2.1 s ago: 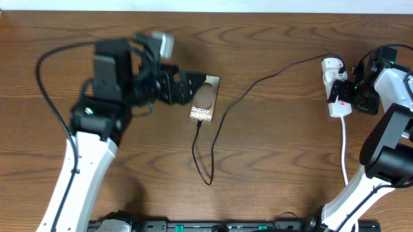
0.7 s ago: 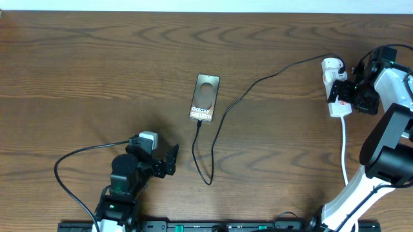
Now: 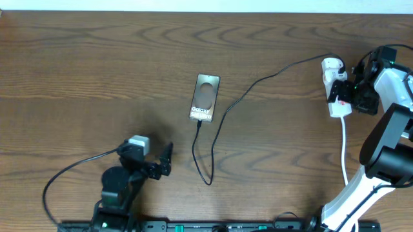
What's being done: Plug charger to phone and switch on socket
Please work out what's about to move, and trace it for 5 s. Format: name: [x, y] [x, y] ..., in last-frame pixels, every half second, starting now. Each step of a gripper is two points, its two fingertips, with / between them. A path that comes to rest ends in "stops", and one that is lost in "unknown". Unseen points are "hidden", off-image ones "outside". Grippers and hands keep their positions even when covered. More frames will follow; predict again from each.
robot's left gripper: [142, 138]/[171, 146] [125, 130]/[158, 137] stops
robot's right gripper: [331, 99]/[359, 110] [331, 99]/[359, 109] [331, 99]/[359, 110] [331, 99]/[359, 109] [331, 99]/[359, 109] [331, 93]/[360, 103] [358, 65]/[395, 75] [369, 59]/[410, 70] [362, 62]/[400, 73] [362, 62]/[400, 73] [352, 76]/[388, 87]

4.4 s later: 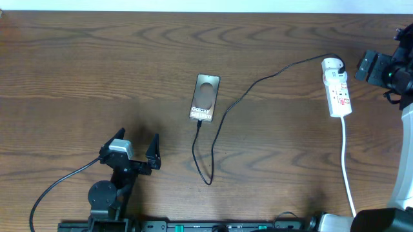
robot's right gripper: [362, 62]/[400, 73] [356, 71]/[393, 81] [321, 106]/[353, 113] [287, 106]/[320, 105] [273, 124]/[301, 119] [270, 143]/[297, 137] [271, 150]/[298, 145] [272, 157]/[300, 152] [278, 142]/[309, 135] [283, 138]/[316, 129] [283, 138]/[316, 129]

